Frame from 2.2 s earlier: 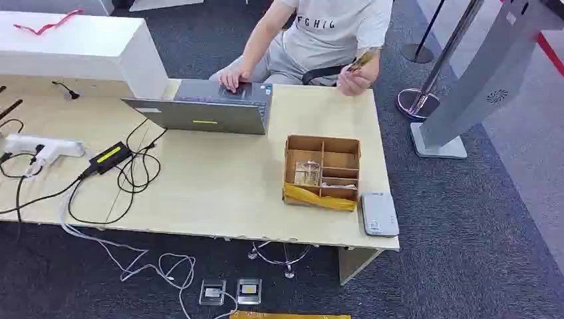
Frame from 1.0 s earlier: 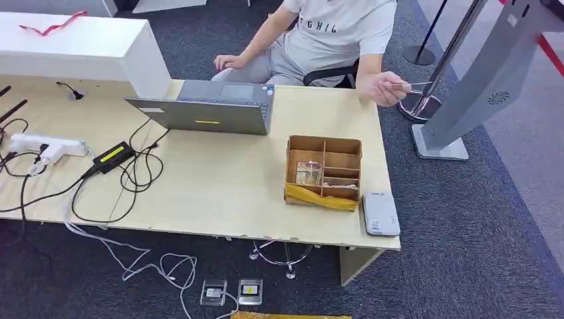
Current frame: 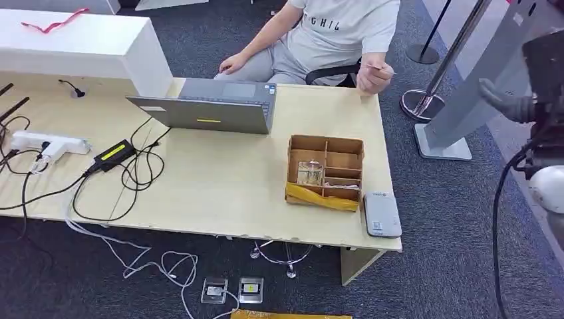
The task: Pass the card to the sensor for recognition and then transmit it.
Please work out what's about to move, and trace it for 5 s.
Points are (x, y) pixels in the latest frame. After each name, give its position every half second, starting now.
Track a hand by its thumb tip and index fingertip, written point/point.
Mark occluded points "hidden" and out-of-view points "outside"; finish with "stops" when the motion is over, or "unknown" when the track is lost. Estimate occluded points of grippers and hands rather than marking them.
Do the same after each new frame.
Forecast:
yellow picture card: (379, 69) (388, 112) (399, 130) (412, 130) (407, 122) (412, 137) (416, 141) (417, 143) (409, 165) (400, 189) (401, 199)
robot hand: (482, 83)/(534, 46) (418, 117)/(438, 81) (401, 134)/(410, 105) (414, 138)/(427, 121) (417, 145)/(426, 124) (419, 149)/(434, 108) (420, 149)/(431, 116) (419, 147)/(426, 128) (411, 167)/(414, 155) (403, 191)/(402, 181) (403, 200)/(402, 191)
human hand on the right: (377, 65)/(389, 71) (388, 108)/(399, 112) (397, 125)/(409, 127) (406, 126)/(418, 127) (404, 117)/(416, 119) (408, 129)/(420, 130) (411, 134)/(421, 135) (408, 131)/(421, 128) (348, 59)/(352, 54) (323, 7)/(319, 3) (325, 3)/(321, 4)

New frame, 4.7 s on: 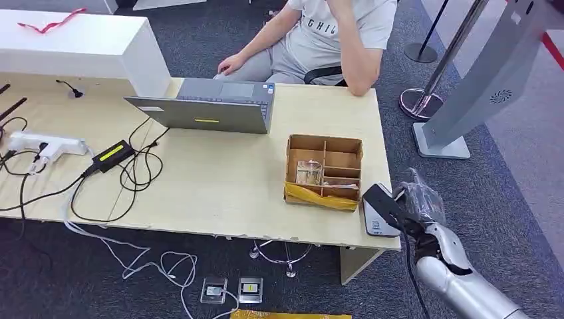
yellow picture card: (397, 197) (403, 201) (414, 205) (420, 168) (425, 132) (409, 124) (399, 122) (383, 101) (329, 42) (306, 79) (296, 99)
robot hand: (400, 197)/(399, 188) (405, 202)/(405, 193) (417, 206)/(416, 197) (423, 170)/(422, 161) (429, 133)/(427, 124) (413, 126)/(411, 116) (403, 123)/(401, 113) (404, 120)/(403, 106) (414, 137)/(420, 99) (406, 174)/(414, 123) (391, 204)/(398, 146)
human hand on the right: (331, 3)/(327, 1) (321, 4)/(316, 6) (321, 4)/(317, 9) (328, 16)/(327, 15) (336, 27)/(337, 21) (355, 84)/(346, 94) (368, 114)/(349, 130) (367, 103)/(344, 115) (334, 51)/(325, 55) (311, 69)/(308, 75) (297, 91)/(290, 92)

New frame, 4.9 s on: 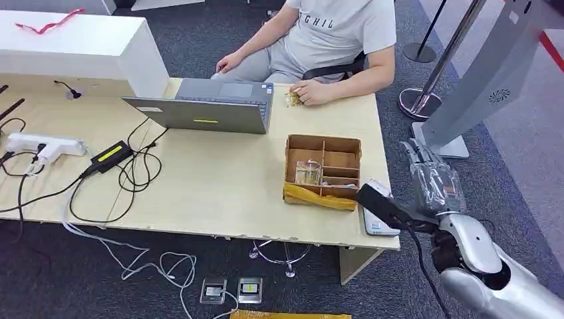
robot hand: (397, 202)/(404, 143) (368, 214)/(376, 159) (343, 221)/(352, 168) (323, 217)/(333, 167) (322, 211)/(334, 162) (329, 202)/(339, 153) (331, 201)/(341, 154) (334, 198)/(340, 164) (336, 192)/(338, 177) (336, 190)/(335, 182) (334, 189)/(333, 181)
human hand on the right: (297, 90)/(290, 91) (298, 93)/(291, 96) (298, 95)/(291, 100) stops

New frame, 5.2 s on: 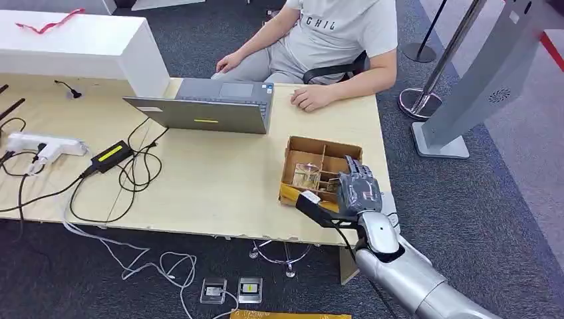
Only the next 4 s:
yellow picture card: (333, 184) (337, 166) (341, 148) (350, 133) (357, 116) (348, 93) (315, 91) (307, 88) (306, 84)
robot hand: (334, 189)/(333, 181) (340, 168)/(340, 158) (346, 147)/(347, 135) (355, 133)/(356, 120) (363, 125)/(367, 107) (376, 132)/(389, 96) (426, 144)/(445, 109) (467, 197)/(494, 168) (506, 260)/(541, 237)
human hand on the right: (298, 94)/(292, 102) (311, 88)/(308, 97) (324, 81)/(324, 92) (345, 92)/(339, 105) (356, 97)/(343, 108) (343, 87)/(339, 93) (316, 86)/(311, 90) (310, 82)/(305, 84) (309, 78)/(303, 79)

